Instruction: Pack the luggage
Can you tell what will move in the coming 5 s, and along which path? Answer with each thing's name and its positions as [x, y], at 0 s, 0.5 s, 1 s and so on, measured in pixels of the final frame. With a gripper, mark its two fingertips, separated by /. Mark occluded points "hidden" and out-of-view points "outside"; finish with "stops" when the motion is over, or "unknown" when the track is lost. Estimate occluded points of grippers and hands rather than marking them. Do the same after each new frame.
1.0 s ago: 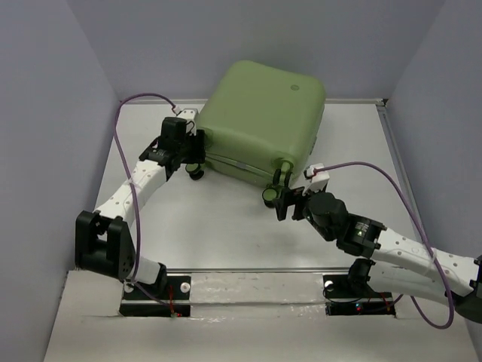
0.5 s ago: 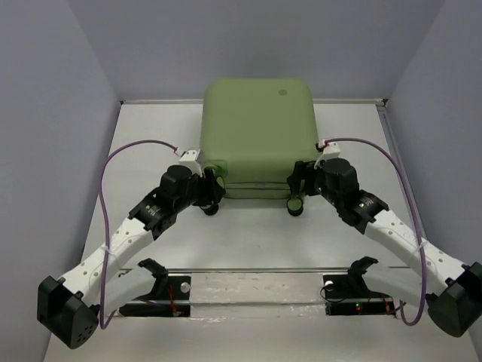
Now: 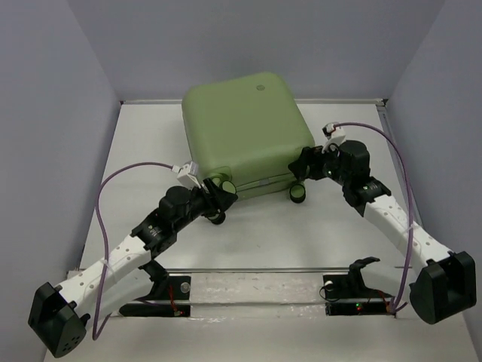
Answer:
green hard-shell suitcase: [247, 138] [249, 138] [249, 138] [247, 137] [251, 135] [254, 133] [258, 132] [257, 131] [256, 130] stops
robot's left gripper: [226, 197]/[237, 195] [229, 196]/[239, 193] [229, 196]/[239, 193] [229, 195]/[239, 192] [229, 196]/[239, 192] [235, 194]/[244, 191] [252, 192]/[263, 187] [250, 186]/[259, 181] [248, 187]/[260, 181] [242, 182]/[253, 175] [239, 180]/[250, 172]
robot's right gripper: [288, 164]/[308, 158] [301, 184]/[305, 182] [298, 178]/[306, 177] [298, 173]/[305, 172] [300, 172]/[301, 171] [288, 176]/[288, 176] [226, 203]/[226, 203] [222, 236]/[234, 224] [240, 195]/[261, 184] [234, 186]/[252, 177] [232, 178]/[245, 172]

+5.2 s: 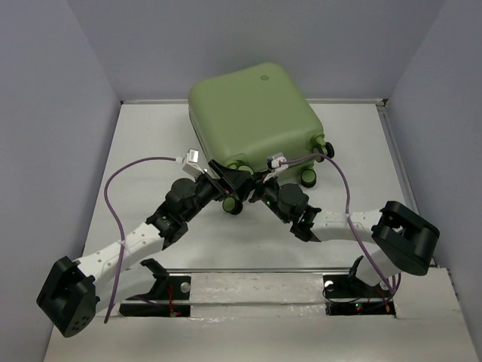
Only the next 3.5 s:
green hard-shell suitcase: [255, 127] [255, 127] [255, 127] [255, 127] [255, 129] [257, 132] [255, 135] [251, 141]
robot's left gripper: [237, 179]/[249, 172] [217, 186]/[226, 184] [224, 198]/[234, 197] [228, 185]/[230, 185] [221, 185]/[221, 185] [218, 182]/[218, 182] [169, 170]/[185, 158] [156, 157]/[175, 151]
robot's right gripper: [233, 176]/[245, 171] [234, 177]/[247, 172] [234, 178]/[246, 171] [234, 177]/[246, 171] [243, 182]/[255, 175] [246, 188]/[258, 181] [235, 191]/[247, 183] [204, 202]/[224, 182]

